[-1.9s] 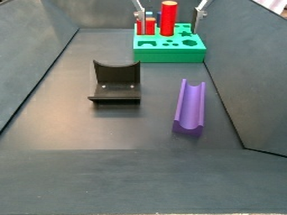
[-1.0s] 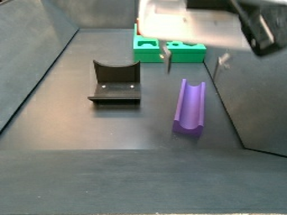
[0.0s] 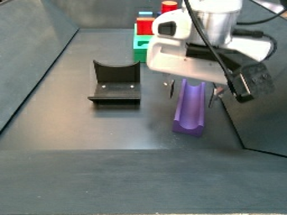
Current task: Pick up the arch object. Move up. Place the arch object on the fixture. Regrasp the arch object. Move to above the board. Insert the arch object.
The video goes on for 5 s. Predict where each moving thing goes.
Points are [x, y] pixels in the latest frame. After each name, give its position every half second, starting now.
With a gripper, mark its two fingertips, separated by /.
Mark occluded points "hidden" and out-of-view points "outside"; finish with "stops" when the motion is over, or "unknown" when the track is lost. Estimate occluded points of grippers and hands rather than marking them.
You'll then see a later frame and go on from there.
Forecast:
purple arch block: [190, 108] [190, 108] [191, 107] [193, 107] [193, 105] [199, 92] [201, 81] [206, 66] [212, 48] [209, 32] [178, 19]
gripper: [172, 97]/[207, 105] [173, 107]/[207, 113] [183, 111]/[199, 113] [184, 111]/[200, 113] [183, 108]/[199, 110] [188, 96]/[204, 99] [189, 87]/[206, 89] [192, 73]/[211, 75] [197, 54]/[218, 56] [189, 36]/[209, 38] [164, 23]/[181, 25]

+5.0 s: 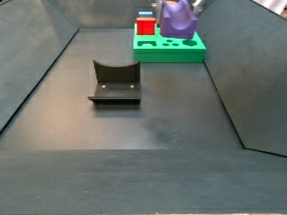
purple arch block: [178, 19] [158, 17] [144, 16] [131, 16] [119, 19] [117, 40] [116, 60] [115, 65] stops
gripper: [164, 23]/[181, 25] [146, 22]/[163, 24] [134, 21]/[151, 22] [121, 19]/[138, 20] [108, 18]/[126, 19] [109, 40]/[125, 40] [109, 67]/[123, 66] [108, 70]/[122, 70] [97, 63]/[130, 64] [93, 40]/[128, 40] [88, 10]/[126, 9]

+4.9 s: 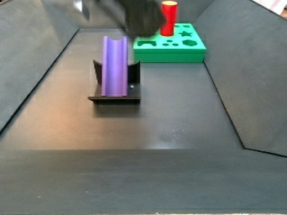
purple arch block: [115, 66] [115, 66] [115, 66] [115, 66] [115, 66] [115, 66] [115, 66] [115, 66] [115, 66] [113, 62] [107, 45]
gripper: [89, 16]/[126, 16] outside outside outside outside outside outside [95, 11]/[132, 8] [98, 37]/[132, 35] [109, 52]/[123, 52] [101, 31]/[116, 30]

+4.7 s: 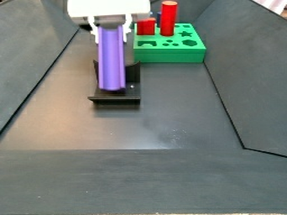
purple arch block: [111, 58] [104, 36] [97, 13] [91, 3] hidden hidden hidden hidden [149, 3] [143, 11] [143, 19]
gripper: [106, 46]/[120, 45] [97, 19]/[113, 17] outside outside outside outside outside outside outside outside [134, 2]/[147, 2]

